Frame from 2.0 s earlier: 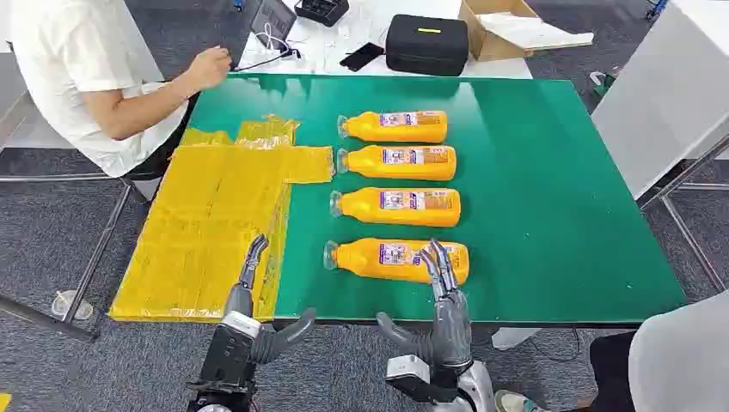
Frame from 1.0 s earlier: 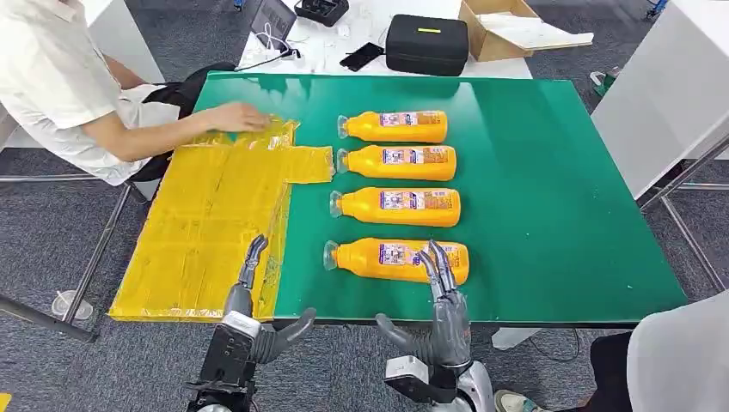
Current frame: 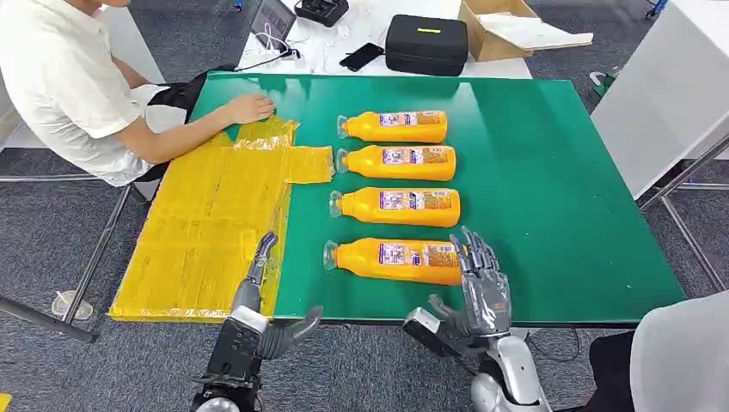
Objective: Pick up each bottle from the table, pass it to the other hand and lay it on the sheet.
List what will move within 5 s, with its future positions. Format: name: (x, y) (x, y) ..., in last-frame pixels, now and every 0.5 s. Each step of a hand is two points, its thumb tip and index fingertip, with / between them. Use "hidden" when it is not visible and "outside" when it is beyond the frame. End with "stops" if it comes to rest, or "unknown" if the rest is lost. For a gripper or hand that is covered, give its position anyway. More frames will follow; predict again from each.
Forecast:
orange bottle: (400, 259) (400, 259) (400, 259) (400, 259) (400, 259) (396, 258) (394, 246) (394, 243) (384, 248) (385, 244) (396, 232)
left robot hand: (319, 310)/(273, 233) (325, 306)/(280, 230) (329, 304)/(284, 227) (331, 305)/(287, 226) (333, 305)/(290, 226) (334, 303)/(292, 225) (336, 301)/(293, 223) (336, 299)/(295, 221) (331, 297)/(287, 222) (319, 294)/(273, 225) (303, 290)/(256, 230)
right robot hand: (432, 298)/(451, 237) (436, 288)/(453, 225) (428, 286)/(446, 225) (420, 286)/(436, 228) (417, 287)/(432, 231) (418, 280)/(433, 226) (422, 271)/(432, 227) (423, 269)/(432, 227) (417, 277)/(424, 235) (419, 279)/(430, 235) (427, 275)/(445, 229)
second person's hand: outside outside outside outside (727, 86)/(705, 64) (719, 92)/(697, 77) (709, 101)/(692, 78) (715, 97)/(694, 78) outside outside outside

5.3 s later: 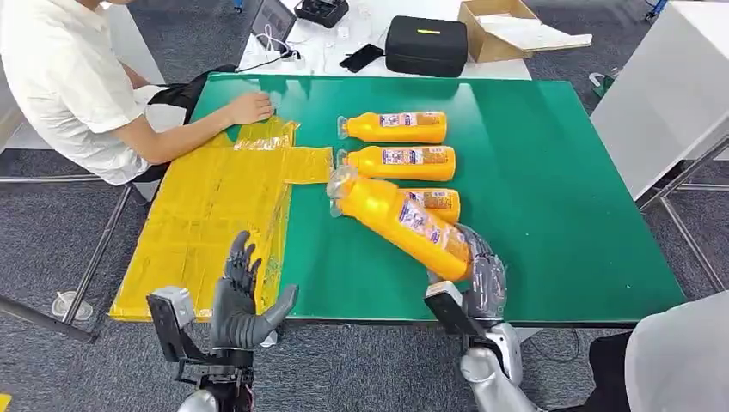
orange bottle: (403, 224) (388, 211) (384, 209) (359, 216) (272, 246) (259, 249) (255, 250) (256, 249) (247, 244) (250, 245) (252, 250)
left robot hand: (294, 288)/(246, 233) (297, 292)/(264, 244) (296, 292)/(263, 244) (304, 295)/(278, 241) (314, 281)/(293, 221) (306, 267)/(284, 211) (302, 262)/(279, 207) (292, 255)/(263, 201) (281, 246)/(254, 207) (286, 248)/(262, 212) (288, 252)/(264, 217)
right robot hand: (432, 273)/(454, 225) (415, 265)/(447, 217) (411, 265)/(444, 216) (392, 271)/(419, 220) (325, 290)/(335, 233) (311, 295)/(323, 236) (307, 296)/(319, 237) (305, 297)/(318, 239) (293, 309)/(313, 236) (292, 314)/(315, 237) (298, 316)/(324, 240)
seated person's left hand: outside outside (137, 2)/(150, 0) outside (120, 5)/(128, 0) (113, 4)/(120, 0) (107, 5)/(116, 0) (104, 6)/(113, 0) (101, 6)/(110, 0) (99, 6)/(108, 0) (111, 5)/(113, 8)

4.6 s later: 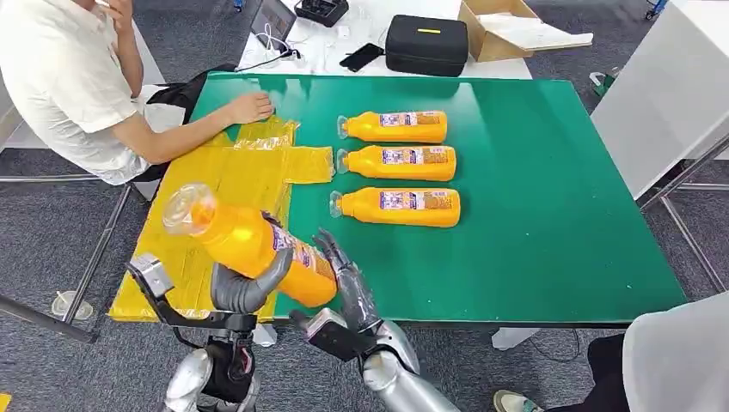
orange bottle: (252, 246) (252, 251) (249, 253) (236, 250) (248, 245) (237, 237) (240, 239) (243, 241) (246, 243) (249, 246) (251, 246)
left robot hand: (288, 249)/(264, 213) (287, 253)/(264, 219) (284, 254)/(262, 223) (277, 253)/(253, 226) (279, 261)/(236, 215) (260, 257)/(243, 207) (258, 257)/(249, 208) (260, 258)/(257, 209) (267, 261)/(267, 210) (273, 264)/(278, 212) (281, 264)/(287, 214)
right robot hand: (293, 314)/(316, 238) (299, 316)/(326, 241) (313, 311)/(343, 240) (344, 292)/(367, 232) (379, 275)/(402, 215) (377, 273)/(398, 211) (388, 269)/(407, 204) (391, 266)/(414, 201) (380, 264)/(420, 204) (369, 263)/(425, 206) (370, 263)/(423, 207)
seated person's left hand: (99, 6)/(108, 0) (114, 5)/(115, 10) (126, 6)/(131, 14) (123, 7)/(141, 0) outside outside outside outside outside (200, 102)/(218, 97) (203, 104)/(220, 99)
second person's hand: outside outside outside outside (722, 153)/(696, 174) (666, 135)/(644, 139) (638, 144)/(612, 147) (624, 155)/(598, 159) (631, 170)/(608, 174) (638, 184)/(618, 190) (681, 142)/(661, 146)

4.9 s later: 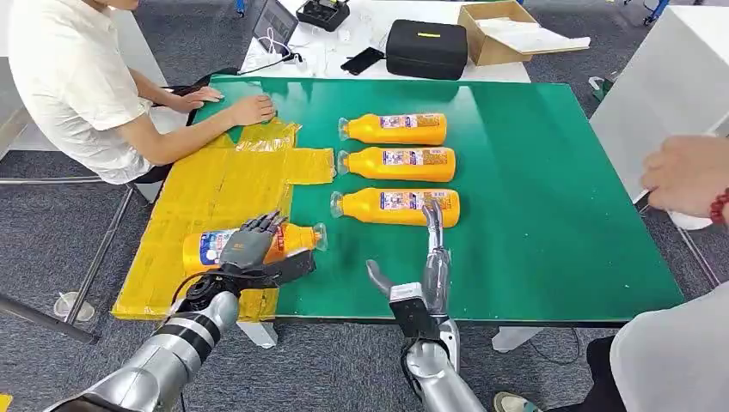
orange bottle: (251, 246) (254, 248) (254, 247) (254, 247) (254, 247) (249, 201) (245, 135) (251, 126) stops
orange bottle: (399, 206) (399, 206) (399, 206) (410, 225) (418, 244) (418, 248) (418, 248) (418, 248) (417, 242) (418, 236) (420, 233)
left robot hand: (278, 264)/(285, 215) (293, 263)/(294, 207) (312, 255)/(276, 198) (322, 257)/(272, 199) (329, 263)/(280, 203) (334, 266)/(286, 207) (338, 267)/(291, 211) (351, 279)/(307, 219) (360, 285)/(321, 223) stops
right robot hand: (370, 263)/(425, 207) (367, 265)/(418, 206) (383, 283)/(417, 222) (402, 287)/(427, 229) (416, 278)/(442, 222) (423, 275)/(448, 220) (429, 277)/(450, 223) (435, 276)/(454, 221) (437, 269)/(454, 221) (439, 262)/(453, 220) (442, 258)/(452, 220)
seated person's right hand: (264, 98)/(275, 106) (263, 97)/(273, 105) (313, 164)/(329, 158) (344, 219)/(367, 202) (336, 237)/(367, 219) (292, 191)/(324, 186) (249, 124)/(278, 131) (254, 93)/(270, 97) (252, 79)/(261, 85) stops
second person's hand: (681, 142)/(661, 146) outside outside outside outside outside (727, 77)/(702, 59) (720, 77)/(694, 61) (708, 80)/(693, 60) (710, 74)/(695, 58) (721, 59)/(698, 53)

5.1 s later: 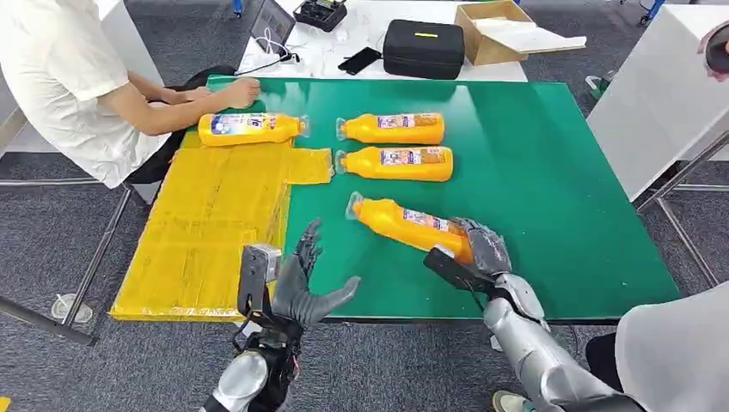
orange bottle: (418, 229) (406, 226) (409, 204) (374, 206) (342, 215) (315, 226) (298, 234) (292, 236) (269, 234) (243, 232) (245, 241)
left robot hand: (358, 279)/(319, 221) (345, 267)/(300, 213) (346, 279)/(314, 231) (346, 277)/(315, 226) (341, 267)/(307, 213) (332, 253)/(294, 197) (325, 245)/(293, 194) (319, 246)/(297, 205) (302, 243)/(259, 209) (276, 243)/(222, 211) (267, 254)/(248, 217)
right robot hand: (444, 257)/(450, 220) (434, 261)/(443, 224) (425, 255)/(447, 213) (394, 258)/(415, 214) (368, 267)/(386, 220) (348, 279)/(362, 228) (333, 286)/(347, 233) (325, 294)/(344, 233) (340, 302)/(367, 229) (377, 292)/(406, 221) (387, 282)/(417, 212)
second person's hand: (726, 48)/(700, 46) (726, 59)/(722, 27) outside outside outside outside outside outside outside (702, 149)/(675, 169) (673, 160)/(648, 174)

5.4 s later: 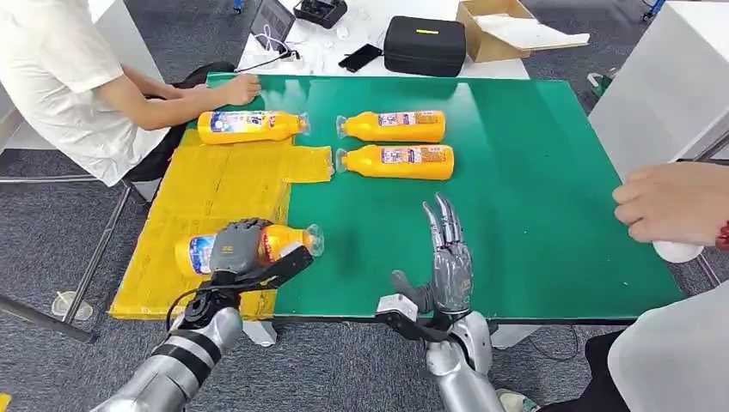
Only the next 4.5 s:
orange bottle: (246, 248) (251, 250) (256, 251) (257, 252) (257, 251) (257, 250) (257, 250) (252, 248) (237, 175) (234, 158)
orange bottle: (400, 163) (400, 163) (400, 163) (400, 163) (401, 165) (407, 187) (412, 232) stops
left robot hand: (260, 263)/(269, 221) (270, 264)/(280, 219) (280, 265)/(291, 218) (309, 265)/(300, 200) (341, 269)/(313, 187) (367, 284)/(335, 205) (373, 287)/(341, 208) (377, 287)/(344, 209) (383, 285)/(350, 206) (387, 282)/(355, 204)
right robot hand: (395, 274)/(425, 204) (395, 273)/(422, 204) (395, 271)/(420, 204) (397, 274)/(420, 208) (399, 278)/(422, 214) (407, 276)/(431, 216) (433, 264)/(449, 204) (439, 260)/(454, 201) (438, 260)/(450, 206) (435, 258)/(446, 206)
seated person's right hand: (251, 77)/(260, 83) (212, 63)/(217, 62) (174, 49)/(175, 42) (229, 80)/(235, 80) (302, 125)/(315, 132) (344, 189)/(357, 183) (343, 235)/(360, 225) (300, 242)/(327, 236) (264, 171)/(290, 175) (240, 89)/(255, 93)
seated person's left hand: (195, 94)/(210, 89) (193, 102)/(211, 93) (192, 109)/(213, 97) (190, 111)/(212, 98) (189, 110)/(212, 98) (195, 106)/(213, 97) (194, 108)/(213, 97) (189, 114)/(212, 97) (188, 114)/(212, 97) (183, 106)/(204, 94)
second person's hand: (649, 170)/(627, 178) (673, 154)/(651, 167) (696, 138)/(675, 156) outside outside outside outside (695, 54)/(677, 36) (670, 69)/(656, 51) (655, 88)/(646, 64)

